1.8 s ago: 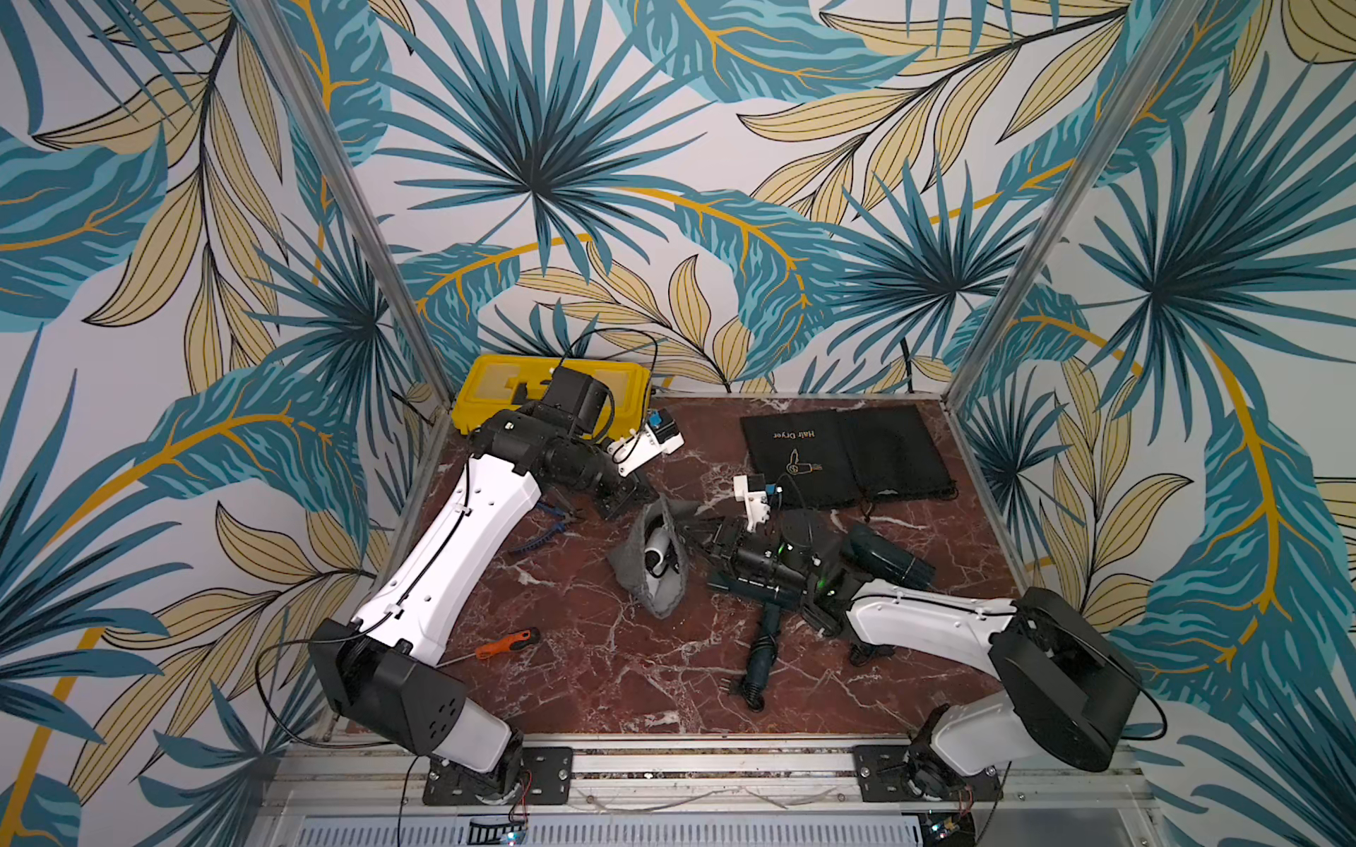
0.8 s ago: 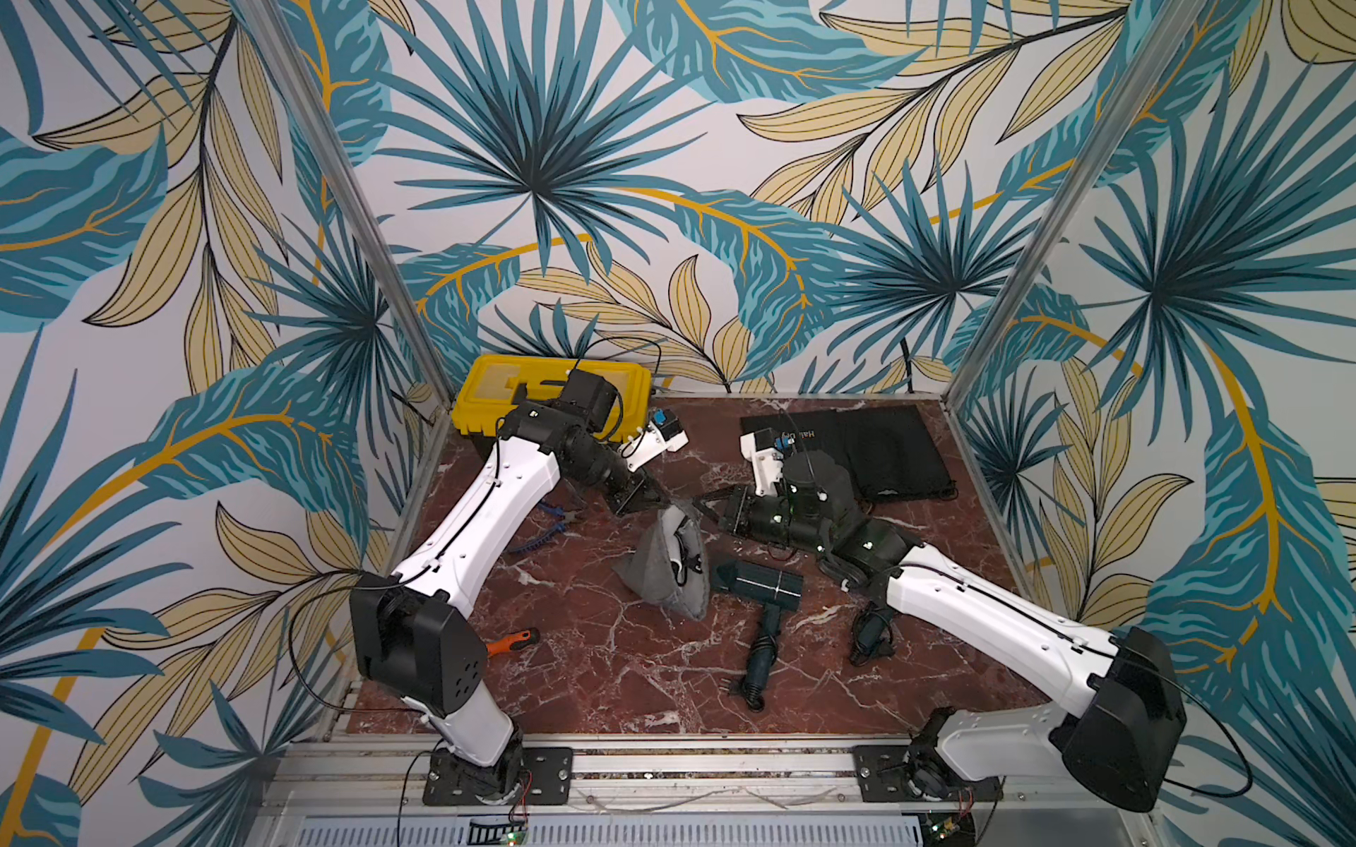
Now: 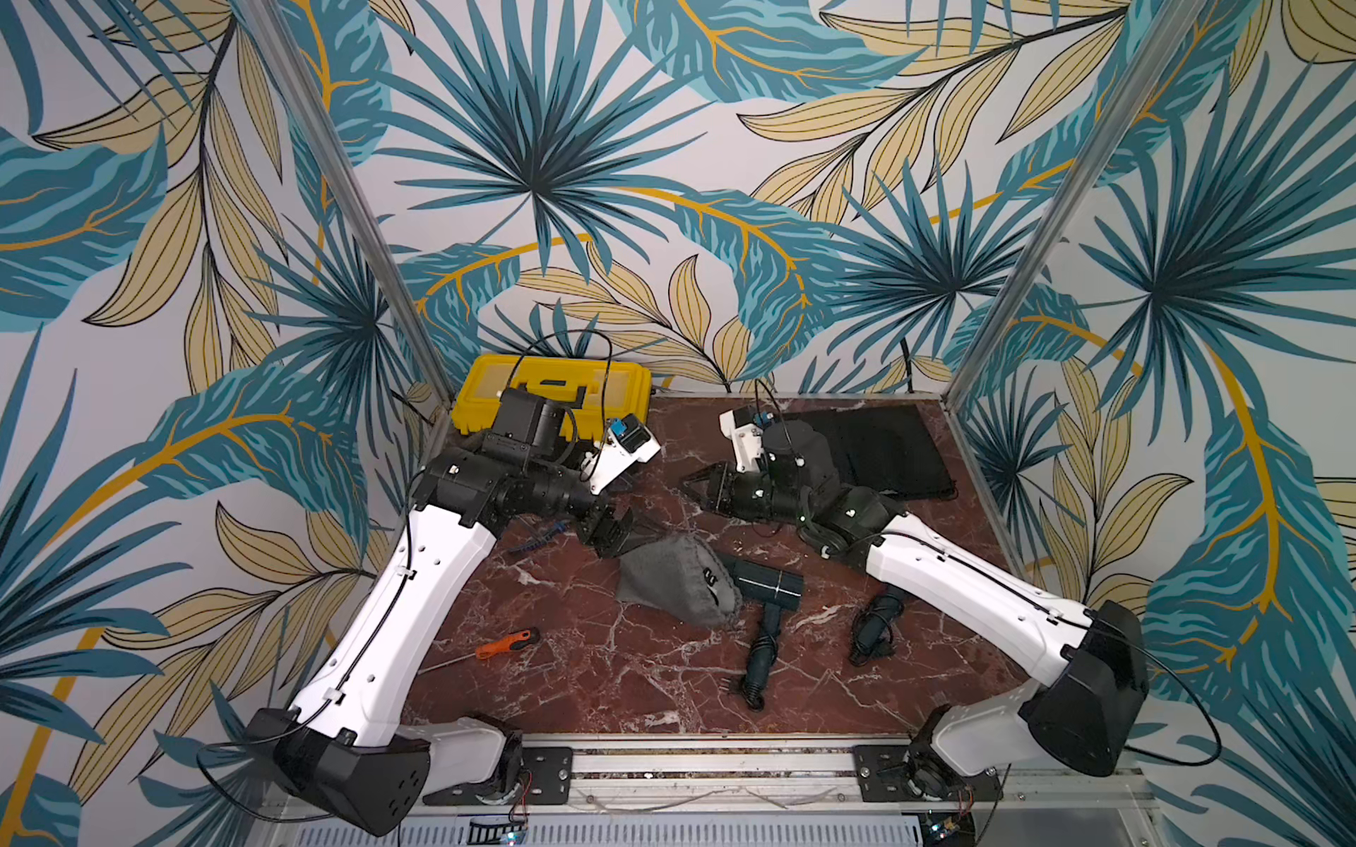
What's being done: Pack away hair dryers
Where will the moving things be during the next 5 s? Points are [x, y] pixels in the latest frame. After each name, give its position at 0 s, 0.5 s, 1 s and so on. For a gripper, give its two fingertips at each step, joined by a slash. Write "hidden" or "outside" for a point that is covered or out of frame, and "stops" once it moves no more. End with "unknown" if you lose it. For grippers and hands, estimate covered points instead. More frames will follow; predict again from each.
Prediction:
grey drawstring pouch: [680, 578] [672, 569] [665, 561] [661, 557] [655, 549] stops
black and silver hair dryer: [691, 580] [684, 568] [678, 559] [674, 554] [670, 545] stops
robot's left gripper: [639, 488]/[663, 532] [663, 494]/[688, 527] [681, 492]/[684, 495] [677, 483]/[678, 484] stops
robot's right gripper: [678, 483]/[679, 483] [669, 472]/[670, 472] [667, 471]/[667, 471] [689, 467]/[703, 475] [746, 553]/[772, 553] [737, 570]/[764, 563] [728, 578]/[753, 569] [715, 577]/[739, 565] [713, 578]/[733, 568] [711, 571]/[730, 560] [717, 564]/[720, 562]

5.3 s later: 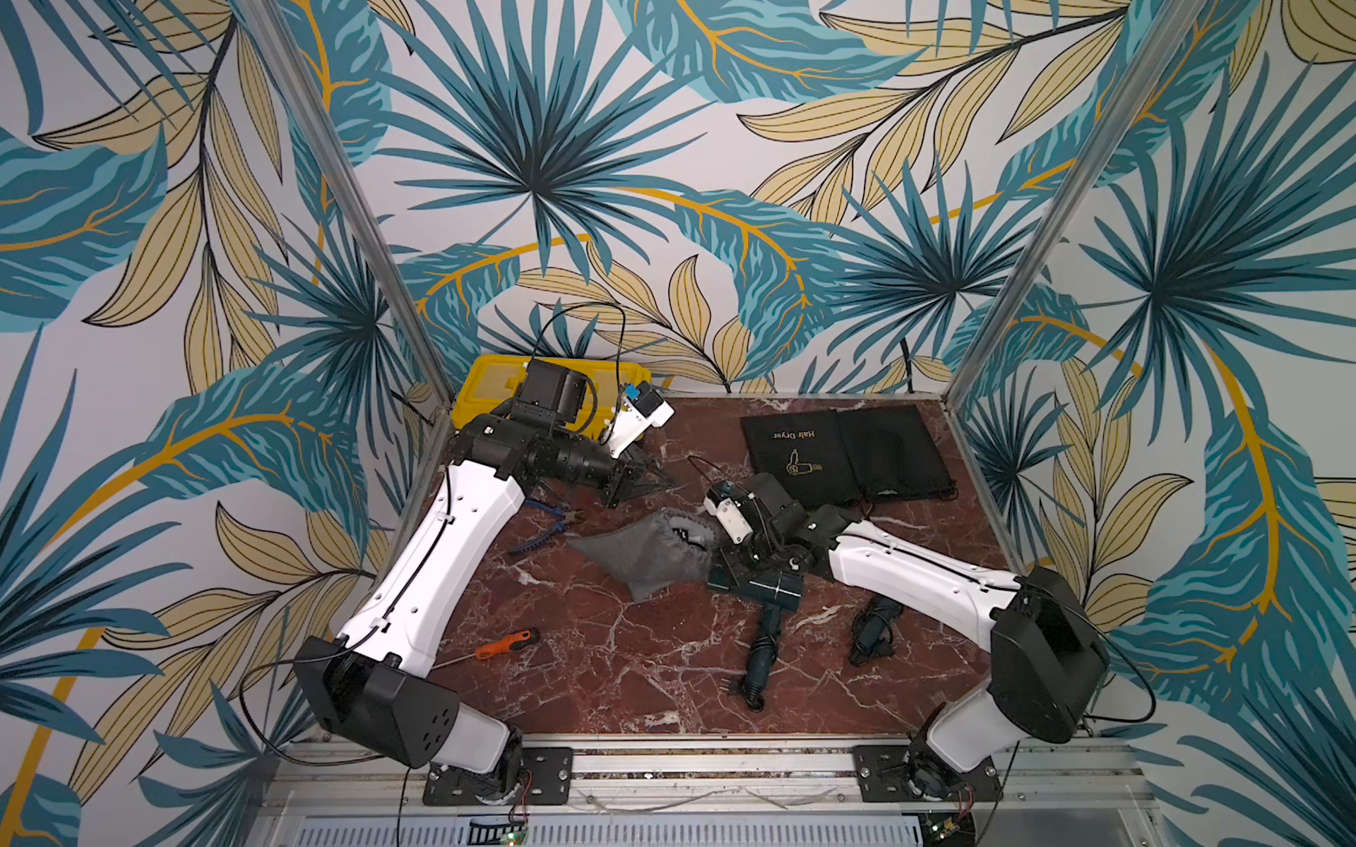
grey drawstring pouch: [646, 553] [648, 546] [660, 535] [671, 524] [671, 515] [627, 519] [610, 538] [614, 576] [629, 570] stops
robot's left gripper: [671, 480]/[671, 481] [648, 466]/[648, 467] [576, 431]/[577, 431] [534, 415]/[535, 416] [530, 416]/[531, 416] [524, 397]/[525, 398] [581, 439]/[582, 440] [614, 504]/[614, 504] [624, 518]/[624, 518] [609, 485]/[642, 518] [637, 427]/[672, 463]
robot's right gripper: [721, 561]/[722, 560] [753, 544]/[753, 543] [794, 513]/[795, 513] [846, 519]/[847, 519] [855, 525]/[856, 525] [789, 521]/[790, 521] [716, 552]/[717, 552] [700, 590]/[701, 590] [676, 603]/[678, 603] [695, 599]/[720, 594] [763, 643]/[800, 649]

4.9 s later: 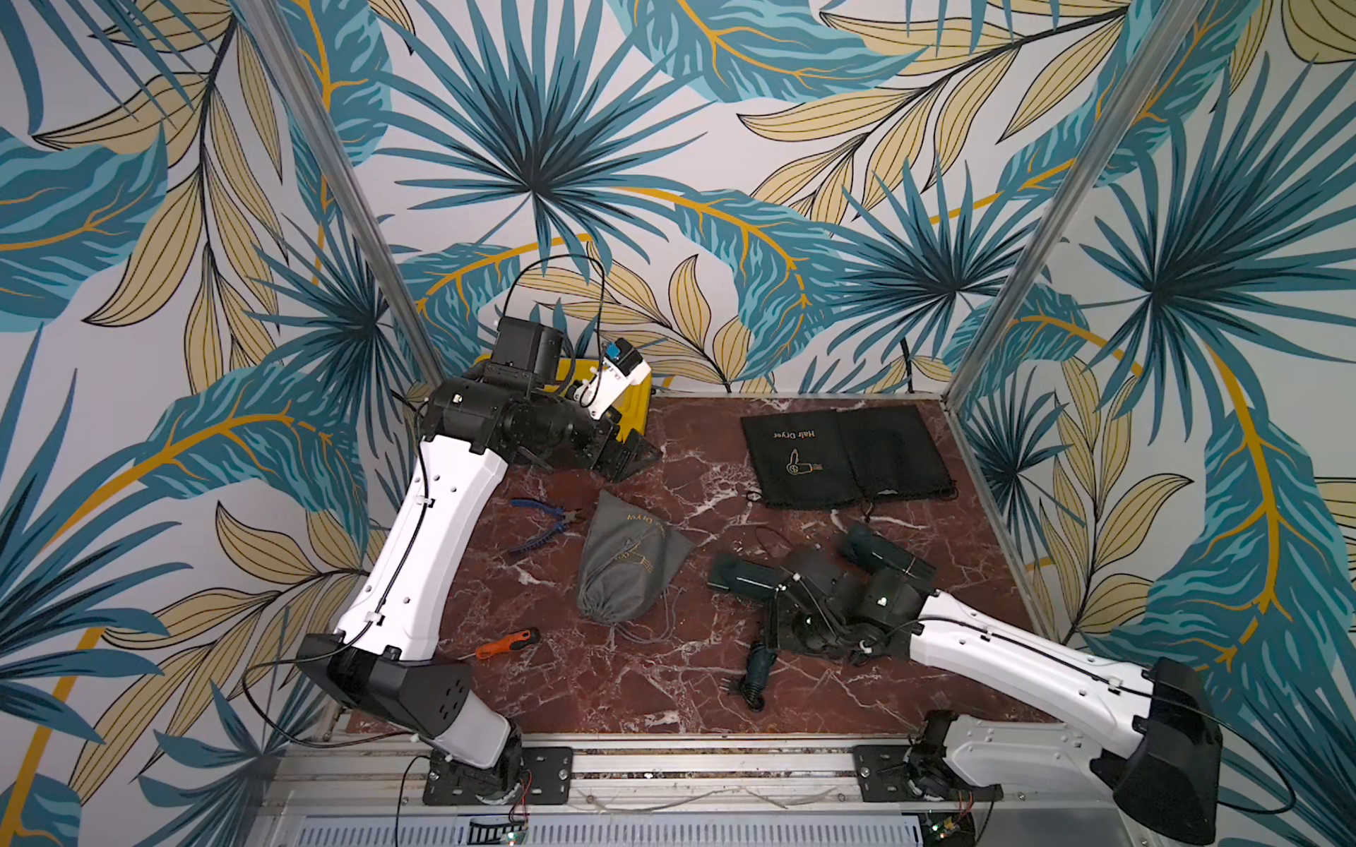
dark teal folding hair dryer: [759, 614] [759, 614] [759, 614] [759, 595] [778, 515] [750, 498] [745, 500] [740, 502] [735, 504] stops
robot's left gripper: [623, 420]/[660, 456] [664, 445]/[695, 481] [663, 446]/[695, 481] [667, 420]/[701, 455] [697, 418]/[716, 456] [717, 461]/[732, 495] [722, 478]/[734, 504] [726, 492]/[736, 516] [725, 495]/[734, 514] [719, 505]/[732, 519] [711, 499]/[730, 514]
robot's right gripper: [760, 634]/[796, 639] [743, 648]/[780, 657] [752, 659]/[778, 665] [763, 637]/[783, 637] [792, 560]/[814, 552] [777, 542]/[797, 529] [772, 540]/[792, 526] [776, 539]/[794, 524] [775, 537]/[794, 521] [756, 554]/[775, 541] [723, 545]/[742, 541]

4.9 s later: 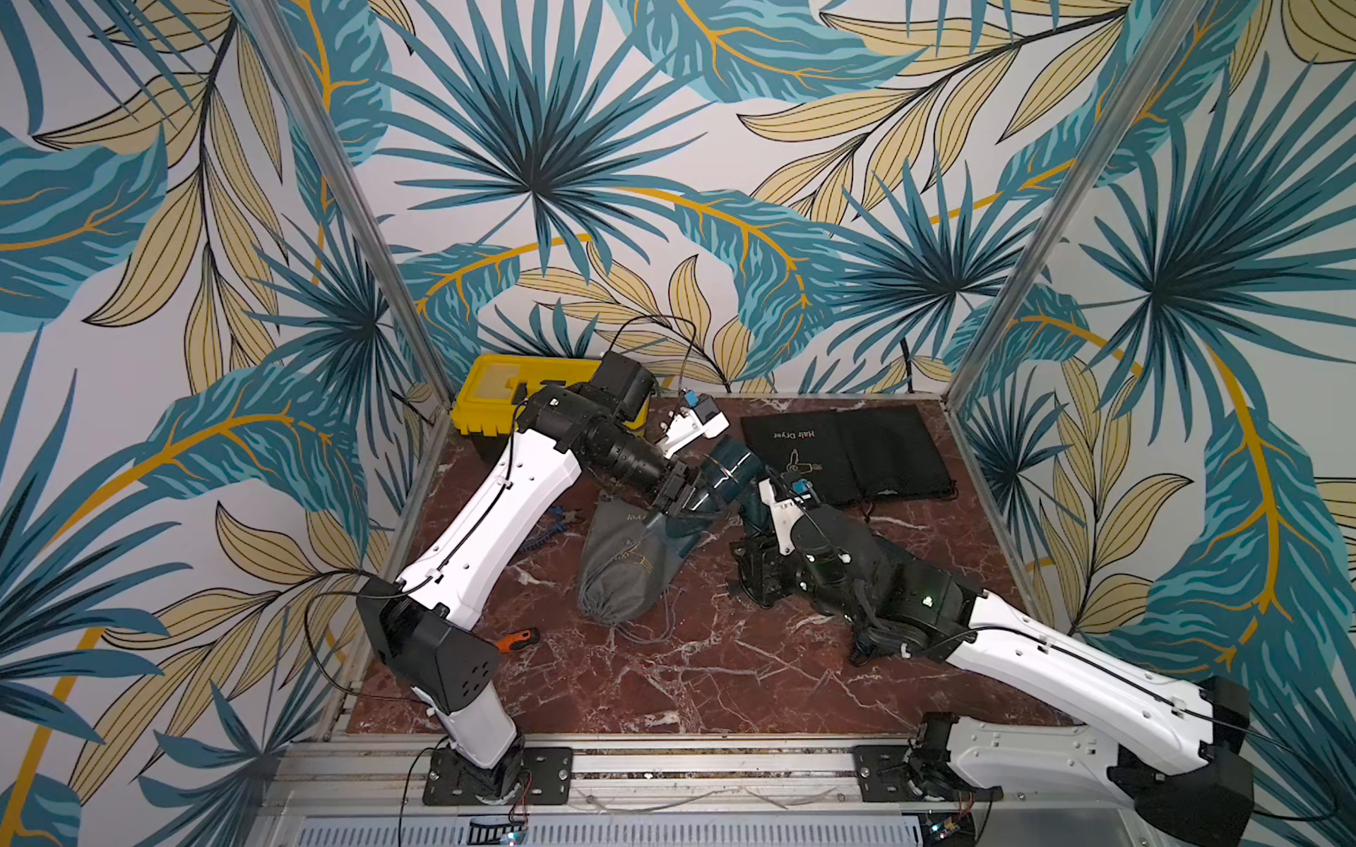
dark teal folding hair dryer: [729, 512] [735, 515] [739, 531] [746, 524] [743, 511] [728, 491] [725, 482] [715, 471] [711, 466] [714, 459] [724, 460]
robot's left gripper: [712, 502]/[730, 516] [728, 500]/[742, 521] [732, 514]/[740, 537] [741, 504]/[745, 526] [742, 500]/[745, 520] [727, 485]/[734, 508] [733, 475]/[740, 496] [719, 460]/[728, 474] stops
robot's right gripper: [730, 548]/[749, 542] [732, 555]/[764, 546] [786, 567]/[812, 552] [771, 586]/[793, 574] [764, 577]/[775, 570] [714, 547]/[725, 543] [707, 524]/[715, 523] [726, 523]/[741, 518] [712, 520]/[728, 515] [698, 510]/[708, 507] [701, 511]/[709, 509]

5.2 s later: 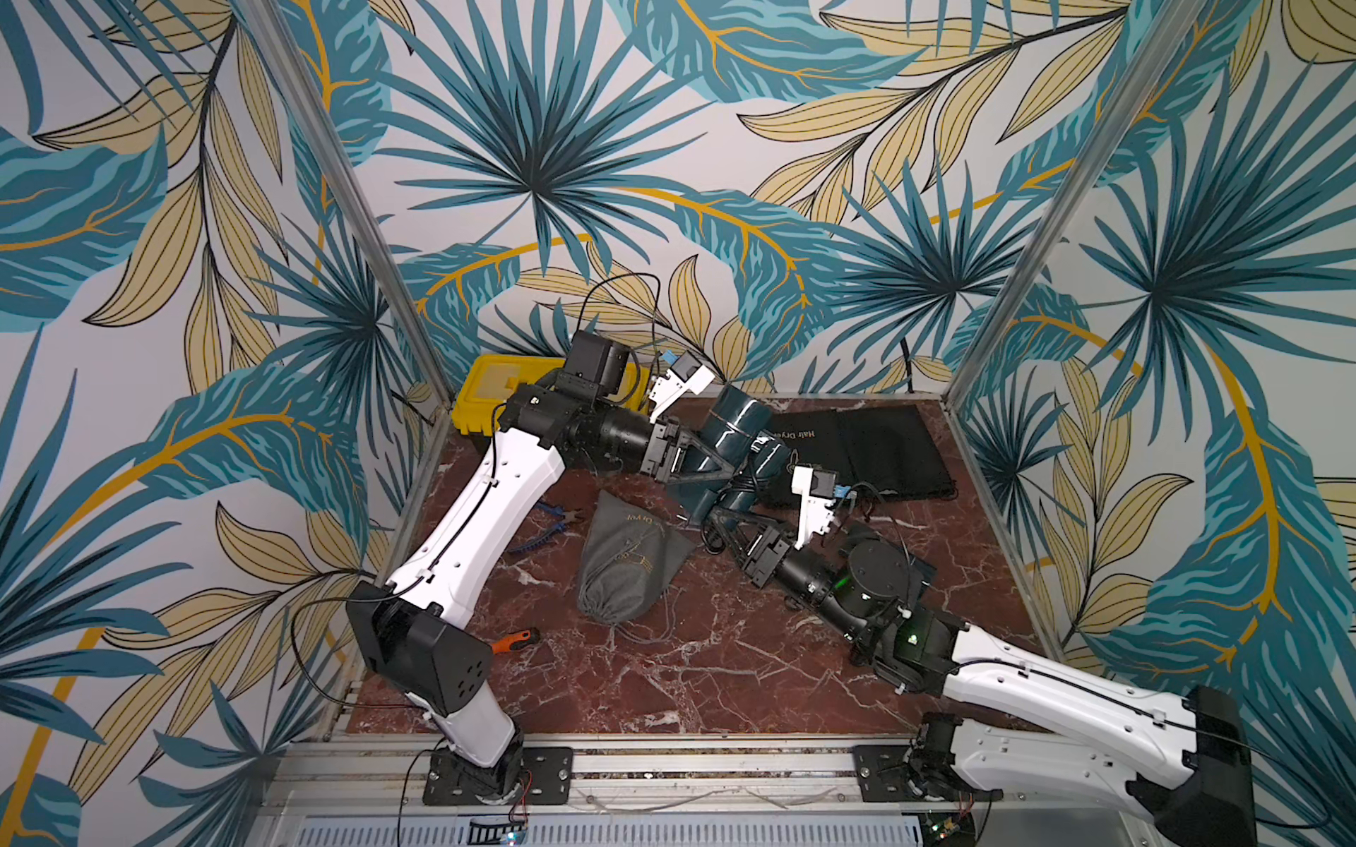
dark teal folding hair dryer: [729, 462] [798, 467] [901, 473] [925, 480] [943, 485] [941, 485] [901, 504] [805, 565] [765, 593] [756, 589] [752, 588]
black pouch with gold logo: [799, 459] [799, 459] [799, 459] [799, 459] [799, 459] [799, 459] [786, 495] [767, 523] [763, 523] [765, 529] [759, 536]
robot's left gripper: [723, 459]/[731, 470] [685, 405]/[712, 426] [745, 475]/[769, 508] [782, 483]/[794, 519] [779, 488]/[785, 516] [782, 499]/[782, 500] [764, 492]/[765, 493] [749, 499]/[750, 500] [752, 505]/[753, 506] [759, 518]/[759, 519] [761, 527]/[762, 528]
robot's right gripper: [714, 511]/[723, 509] [777, 512]/[790, 514] [884, 511]/[901, 518] [898, 516]/[916, 523] [913, 521]/[930, 528] [912, 523]/[929, 530] [885, 543]/[902, 550] [802, 599]/[818, 604] [771, 624]/[784, 630] [763, 623]/[774, 630] [750, 625]/[766, 630]

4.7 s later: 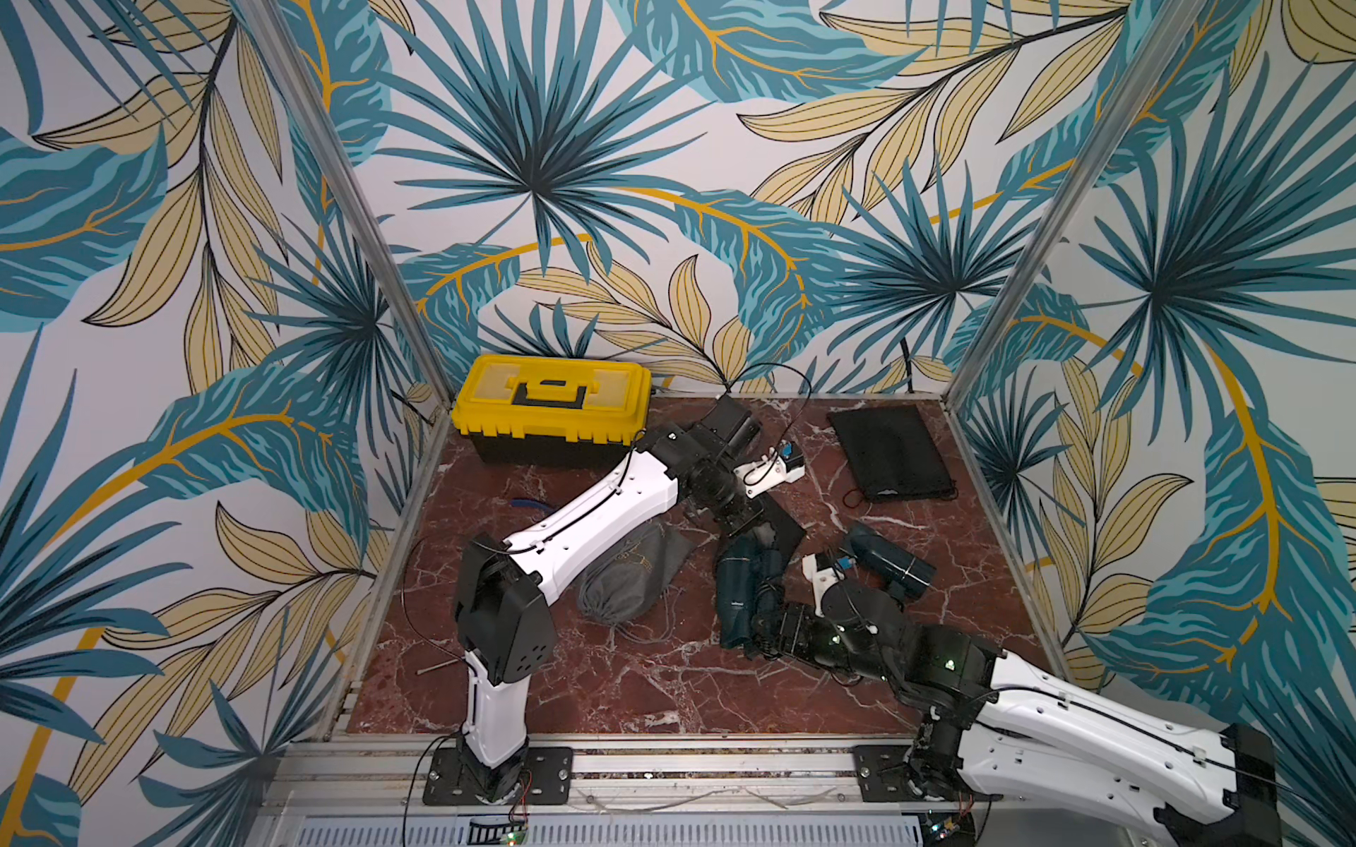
dark teal folding hair dryer: [748, 591] [754, 586] [774, 581] [786, 572] [791, 560] [783, 546] [748, 576] [740, 558] [738, 539] [737, 544] [736, 555]
black pouch with gold logo: [761, 531] [758, 539] [769, 542] [783, 541] [794, 536] [782, 535] [744, 574] [730, 554] [731, 537] [732, 543] [730, 553]
robot's left gripper: [762, 521]/[763, 522] [765, 535]/[766, 536] [767, 557]/[767, 558] [765, 577]/[765, 579] [775, 586]/[775, 588] [791, 554]/[791, 556] [755, 501]/[755, 502] [749, 491]/[750, 492] [746, 489]/[746, 490] [743, 496]/[743, 497] [743, 503]/[744, 504]
robot's right gripper: [754, 622]/[768, 628] [751, 621]/[767, 625] [777, 598]/[791, 605] [808, 581]/[818, 590] [802, 550]/[810, 561] [780, 531]/[790, 542] [765, 515]/[788, 530] [798, 550]/[823, 557] [803, 584]/[829, 590] [799, 595]/[827, 593] [800, 603]/[829, 596]

